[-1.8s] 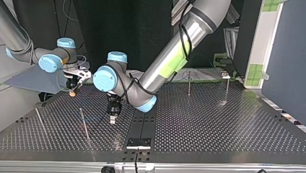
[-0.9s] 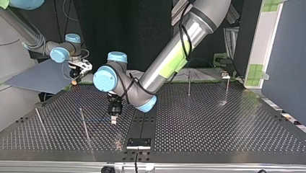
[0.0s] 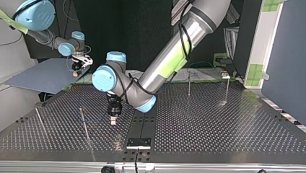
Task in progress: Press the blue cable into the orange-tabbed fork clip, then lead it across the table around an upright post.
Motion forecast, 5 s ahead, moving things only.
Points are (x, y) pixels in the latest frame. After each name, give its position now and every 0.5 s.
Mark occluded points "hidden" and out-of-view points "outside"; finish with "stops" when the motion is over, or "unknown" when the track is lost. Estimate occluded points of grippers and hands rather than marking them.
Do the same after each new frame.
robot's left gripper: (115, 120) (116, 119) (115, 118) (109, 114) (107, 112) (94, 109) (89, 103) (87, 105) (89, 104) (96, 104) (96, 104)
robot's right gripper: (78, 73) (83, 66) stops

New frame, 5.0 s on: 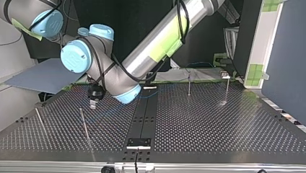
robot's left gripper: (96, 104) (97, 105) (99, 114) (103, 118) (107, 118) (115, 112) (132, 95) (140, 80) (150, 71) (151, 64) (151, 57)

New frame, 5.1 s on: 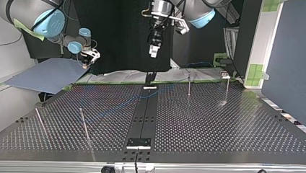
robot's left gripper: (153, 54) (158, 47) (168, 42) (172, 38) stops

